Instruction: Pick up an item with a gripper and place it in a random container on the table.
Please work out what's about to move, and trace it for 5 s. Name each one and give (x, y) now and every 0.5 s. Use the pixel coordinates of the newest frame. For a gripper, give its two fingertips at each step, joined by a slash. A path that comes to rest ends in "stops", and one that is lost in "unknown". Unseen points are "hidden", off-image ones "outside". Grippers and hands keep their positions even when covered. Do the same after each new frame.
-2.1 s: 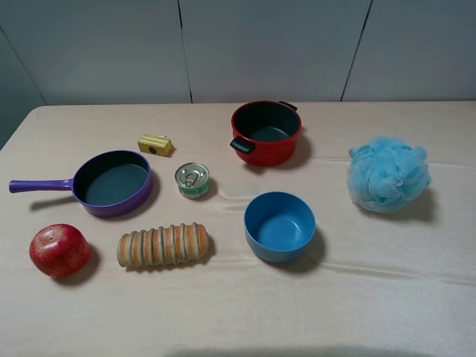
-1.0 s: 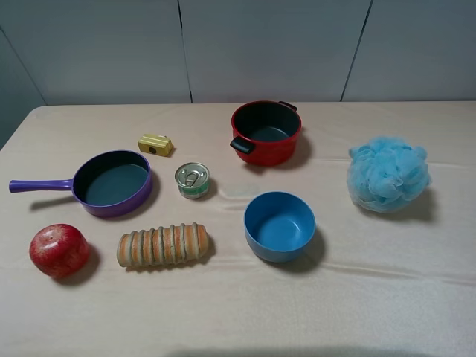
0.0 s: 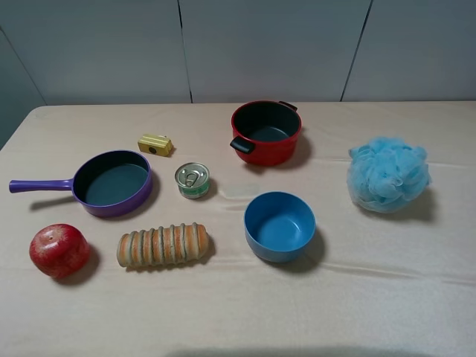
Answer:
black robot gripper: outside outside outside (47, 271)/(38, 183) (84, 270)/(79, 195) (124, 258)/(118, 201) (145, 264)/(141, 213) (163, 269)/(159, 222) (170, 272)/(166, 225) (171, 276)/(167, 229) (172, 269)/(168, 232)

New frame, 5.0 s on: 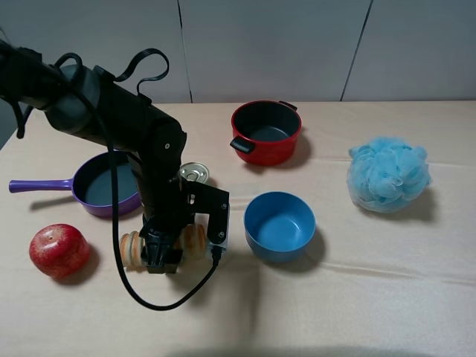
striped bread roll: (163, 245) (164, 245) (164, 245) (169, 226) (189, 187) (221, 141) (257, 102) (284, 83) (290, 94) (281, 102) (268, 106)
black robot gripper: (172, 270)/(168, 232) (173, 262)/(169, 234) (173, 261)/(169, 234) (181, 239)/(175, 212) (206, 195)/(195, 171) (240, 149)/(225, 127) (274, 117)/(256, 94) (299, 109)/(278, 85) (303, 123)/(284, 99) (295, 130)/(276, 105) (282, 134)/(264, 109)

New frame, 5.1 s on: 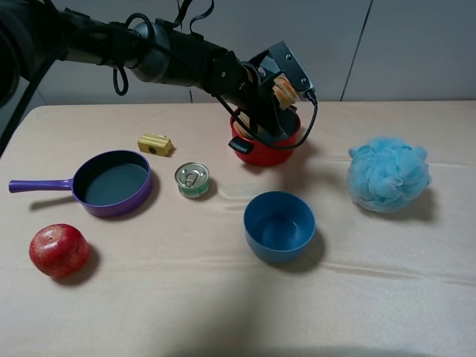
striped bread roll: (266, 107) (264, 109) (264, 115) (266, 119) stops
black robot gripper: (280, 135)/(262, 109) (278, 137)/(259, 111) (279, 137)/(254, 112) (281, 137)/(251, 112) (280, 134)/(250, 109) (271, 125)/(243, 107) (248, 122)/(223, 106) (201, 145)/(171, 129) (138, 191)/(104, 162) (76, 276)/(40, 217) outside

